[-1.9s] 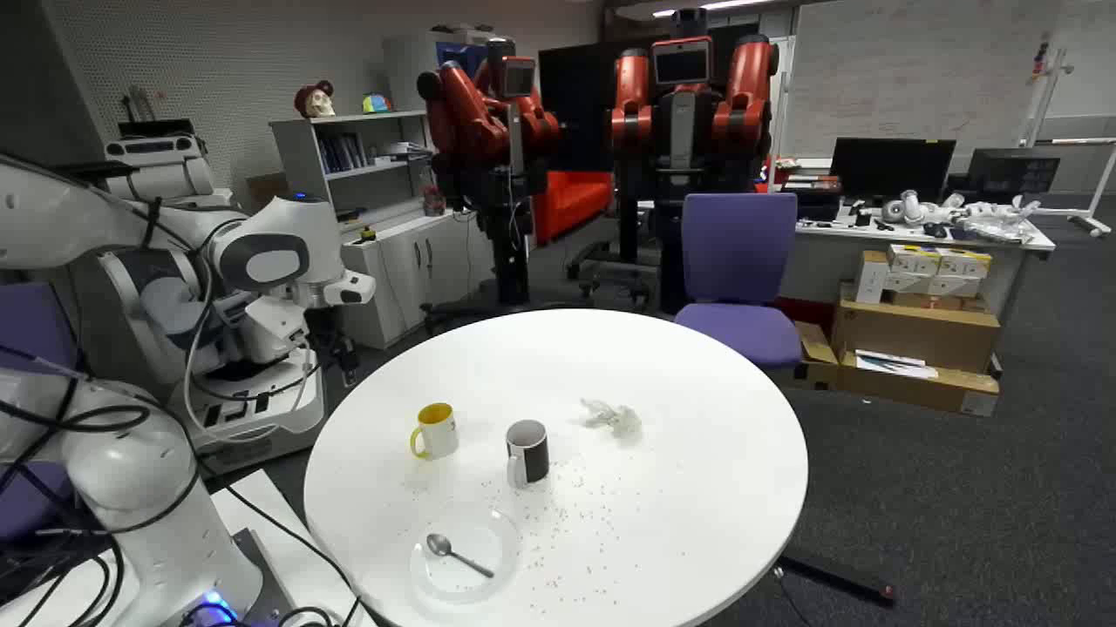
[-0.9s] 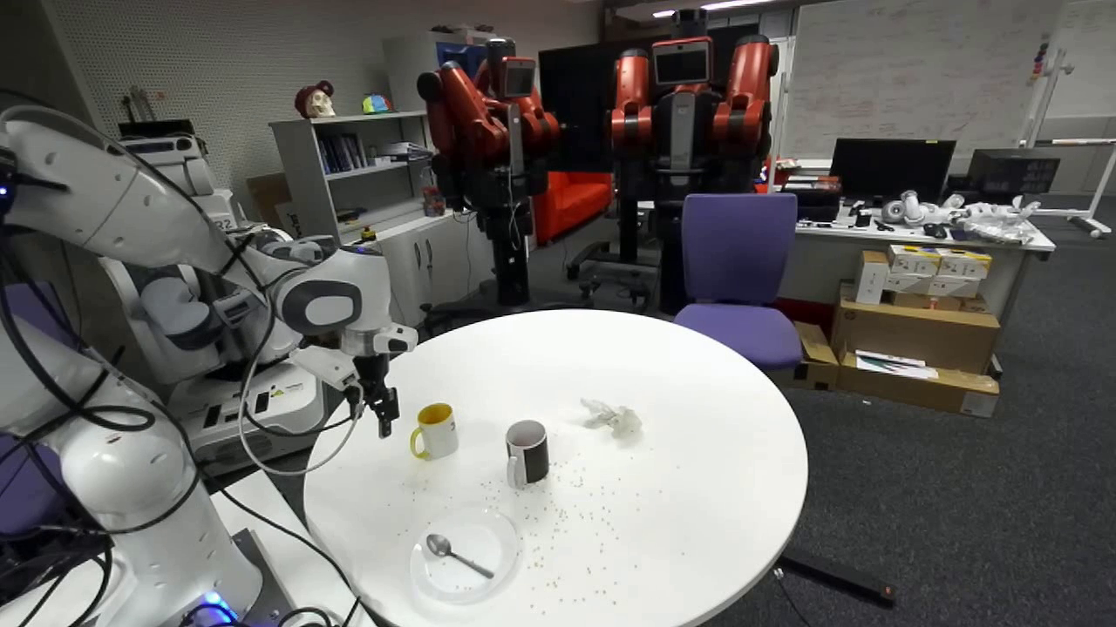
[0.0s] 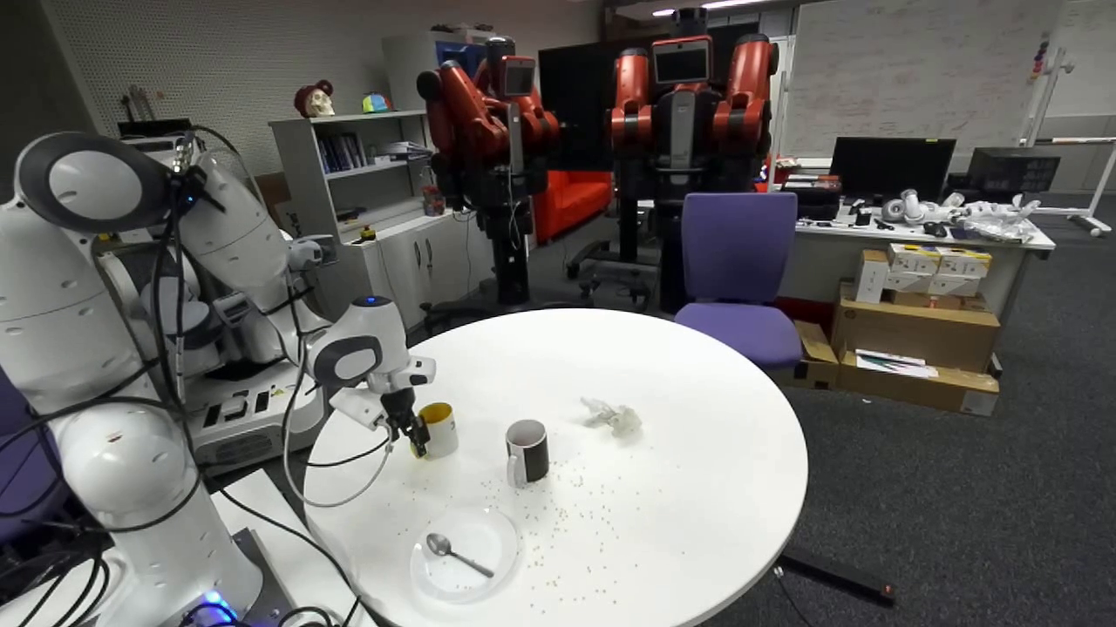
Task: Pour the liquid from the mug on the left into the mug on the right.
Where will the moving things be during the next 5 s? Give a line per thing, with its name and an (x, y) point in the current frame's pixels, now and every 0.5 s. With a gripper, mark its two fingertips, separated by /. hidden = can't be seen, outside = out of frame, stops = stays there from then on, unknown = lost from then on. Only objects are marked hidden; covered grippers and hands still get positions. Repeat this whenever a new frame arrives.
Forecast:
white and yellow mug: (434, 432) (434, 432) (434, 432) (435, 432) (436, 432) (440, 431) (444, 429) (434, 421) (417, 390) (428, 387) (432, 385)
gripper: (422, 455)/(397, 440) (424, 448)/(400, 433) (427, 446)/(409, 436) (423, 443)/(420, 440) (426, 445)/(419, 441) (435, 441)/(419, 431) (432, 435)/(428, 432) (420, 427)/(416, 424) (403, 393)/(399, 389) (417, 393)/(413, 389) (433, 393)/(428, 388)

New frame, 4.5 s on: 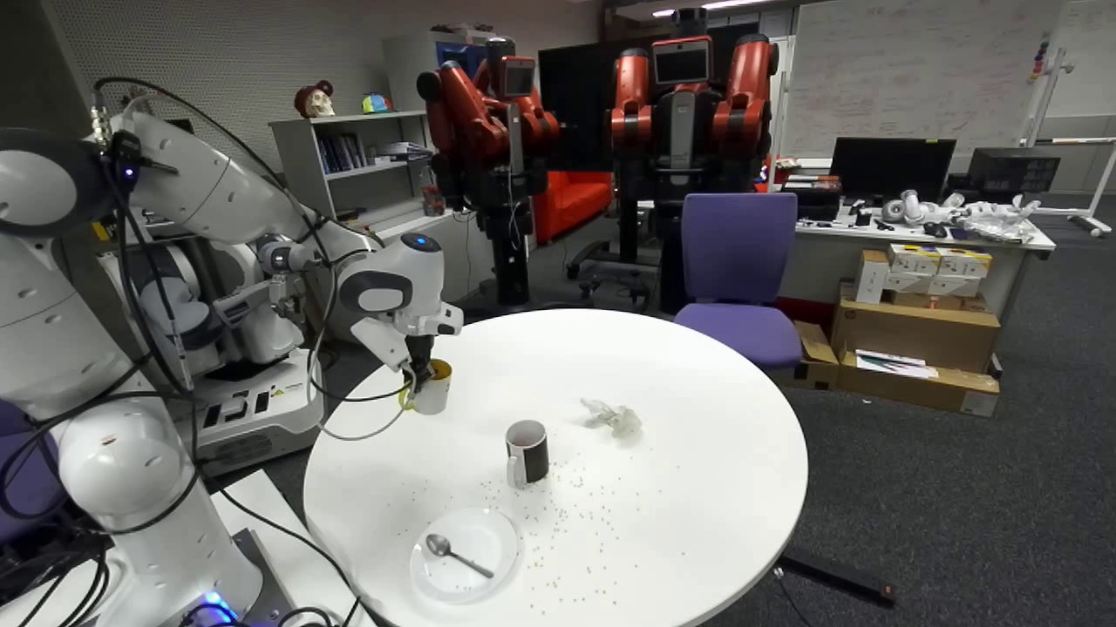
white and yellow mug: (427, 387) (432, 385) (437, 384) (442, 388) (447, 393) (450, 394) (450, 394) (450, 394) (453, 402) (456, 409) (460, 414)
gripper: (416, 393)/(411, 389) (432, 393)/(427, 388) (435, 393)/(429, 387) (429, 401)/(424, 394) (440, 409)/(434, 402) (440, 409)/(434, 402) (440, 409)/(434, 402) (440, 409)/(434, 402) (440, 409)/(434, 402) (440, 417)/(435, 410) (453, 427)/(448, 421)

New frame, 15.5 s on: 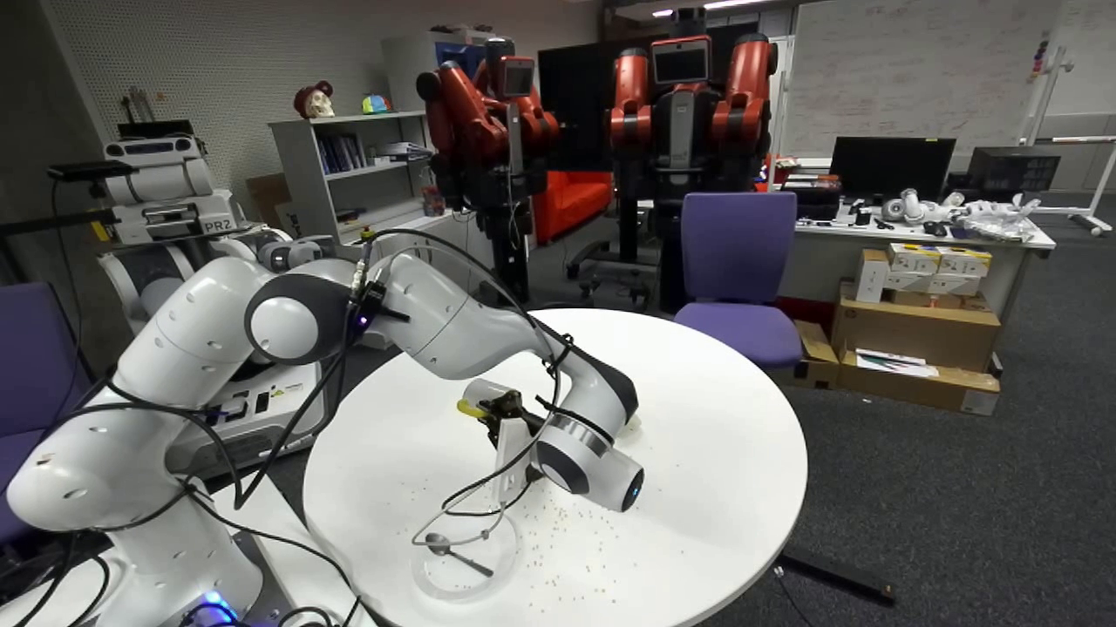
white and yellow mug: (488, 402) (492, 398) (497, 397) (502, 396) (507, 395) stops
gripper: (477, 416)/(478, 408) (480, 411)/(482, 403) (484, 412)/(486, 405) (484, 408)/(486, 400) (483, 404)/(485, 397) (486, 401)/(488, 394) stops

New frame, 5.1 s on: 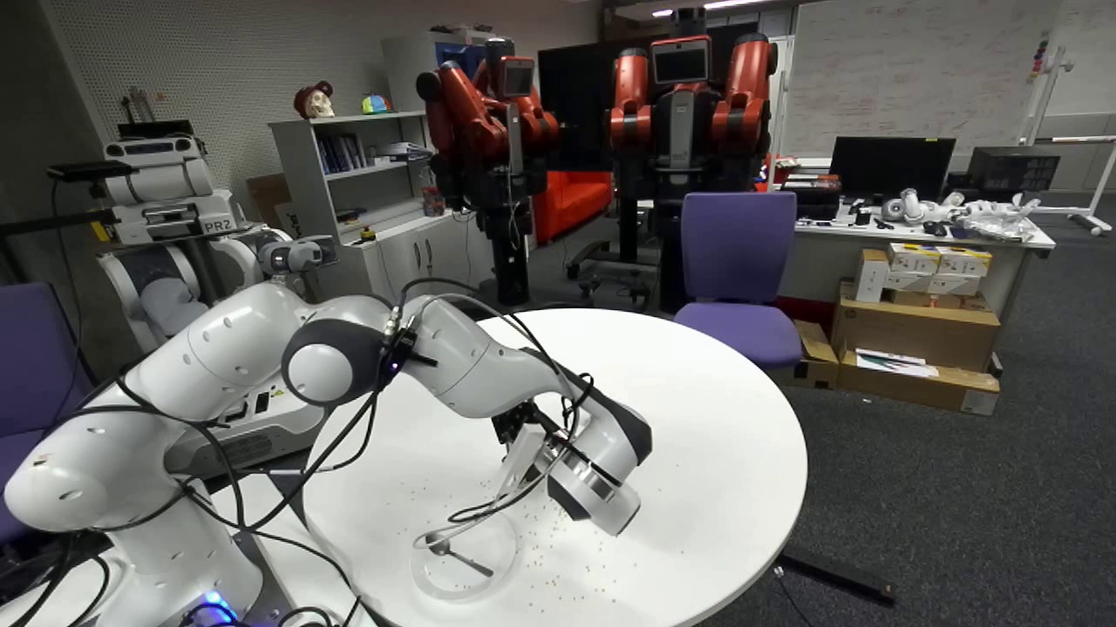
white and yellow mug: (513, 399) (513, 397) (515, 397) (516, 399) (519, 398) (523, 389) (518, 368) (502, 340) (476, 344) (467, 354) (460, 362)
gripper: (483, 393)/(486, 386) (481, 388)/(485, 381) (484, 385)/(487, 378) (486, 384)/(491, 378) (489, 381)/(493, 375) (490, 376)/(494, 370) (487, 365)/(491, 358) (479, 354)/(480, 346) (468, 357)/(468, 349) (459, 365)/(457, 357) (447, 374)/(443, 367)

